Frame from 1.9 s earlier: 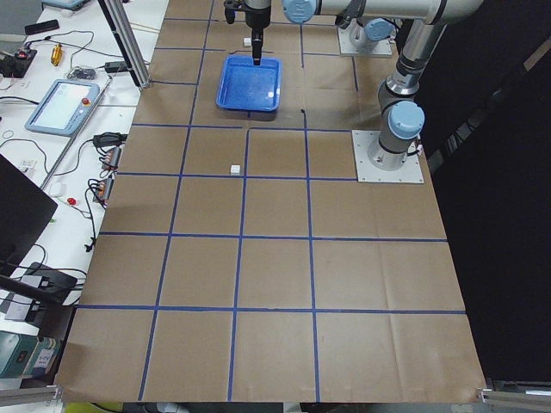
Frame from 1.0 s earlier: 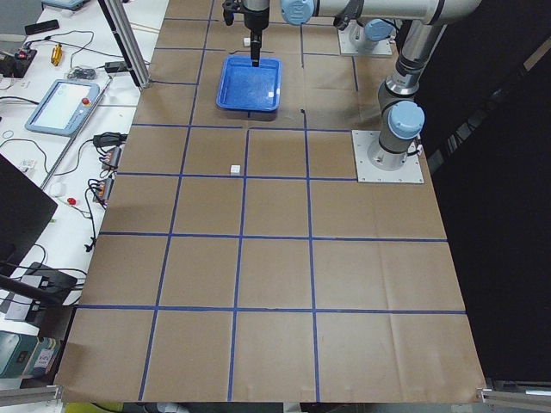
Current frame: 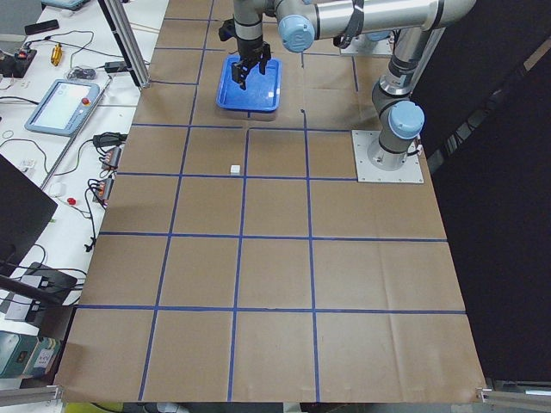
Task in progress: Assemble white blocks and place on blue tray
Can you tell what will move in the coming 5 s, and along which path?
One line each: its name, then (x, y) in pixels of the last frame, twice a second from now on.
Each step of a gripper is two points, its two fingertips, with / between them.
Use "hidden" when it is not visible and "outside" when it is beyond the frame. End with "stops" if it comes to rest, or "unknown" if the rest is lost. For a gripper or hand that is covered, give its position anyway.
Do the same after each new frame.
white block: (235, 169) (235, 169) (235, 169) (235, 169) (235, 169) (235, 169) (232, 156) (229, 142) (225, 128) (234, 101) (243, 87)
robot's left gripper: (244, 90)/(262, 77) (232, 116)/(256, 108) (221, 140)/(245, 140) (223, 153)/(246, 155) (227, 164)/(249, 165) (226, 167)/(248, 168) (230, 169)/(244, 169) (230, 166)/(238, 167) (223, 137)/(232, 138) (230, 101)/(238, 101) (242, 86)/(250, 86)
robot's right gripper: outside outside outside outside (264, 1)/(245, 4) (257, 16)/(240, 18) (255, 30)/(238, 32) (258, 40)/(241, 41) (258, 41)/(242, 42) (256, 43)/(243, 43) (254, 43)/(244, 44)

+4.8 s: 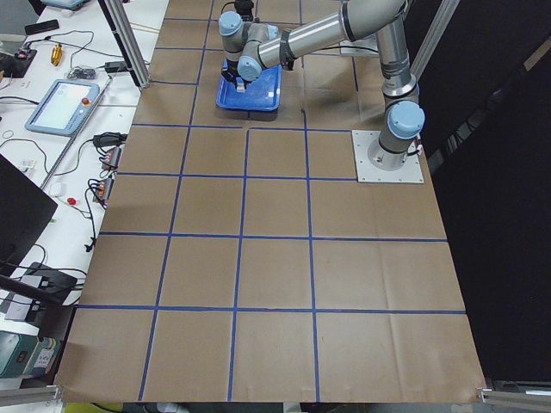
white block: (240, 87) (245, 86) (250, 86) stops
robot's left gripper: (237, 90)/(245, 90) (246, 86)/(253, 87) (249, 87)/(256, 87) (245, 81)/(258, 82) (243, 67)/(264, 67) (249, 64)/(272, 59) (255, 63)/(273, 52) (259, 65)/(267, 50) stops
robot's right gripper: (255, 43)/(243, 44) (252, 44)/(246, 44) (252, 43)/(245, 43) (246, 34)/(239, 34) (246, 26)/(239, 25) (250, 35)/(243, 35) (252, 54)/(245, 54) (256, 69)/(248, 68) (258, 76)/(251, 75) (257, 79)/(249, 78) (257, 81)/(250, 80)

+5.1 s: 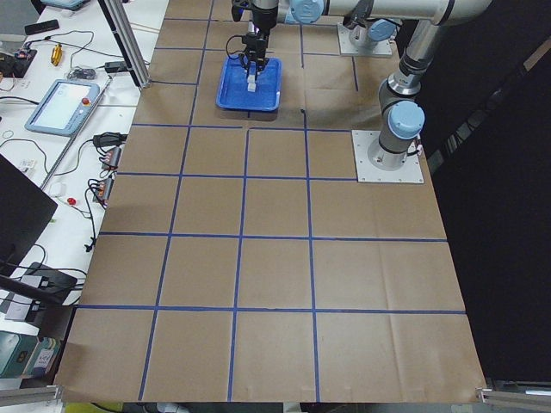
robot's right gripper: (257, 81)/(250, 80) (258, 82)/(250, 81) (259, 84)/(251, 83) (259, 85)/(252, 84) (259, 85)/(252, 84) (259, 85)/(252, 84) (259, 85)/(252, 84) (260, 85)/(250, 83) (263, 83)/(246, 80) (260, 78)/(242, 75) (258, 66)/(241, 63)

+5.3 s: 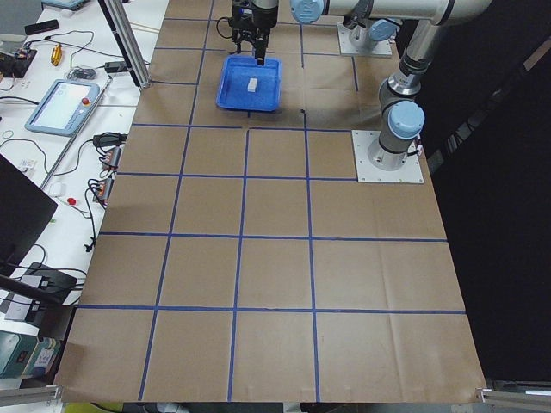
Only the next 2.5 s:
robot's right gripper: (257, 61)/(241, 56) (254, 48)/(242, 41) (251, 29)/(244, 20) (253, 13)/(251, 3) outside outside

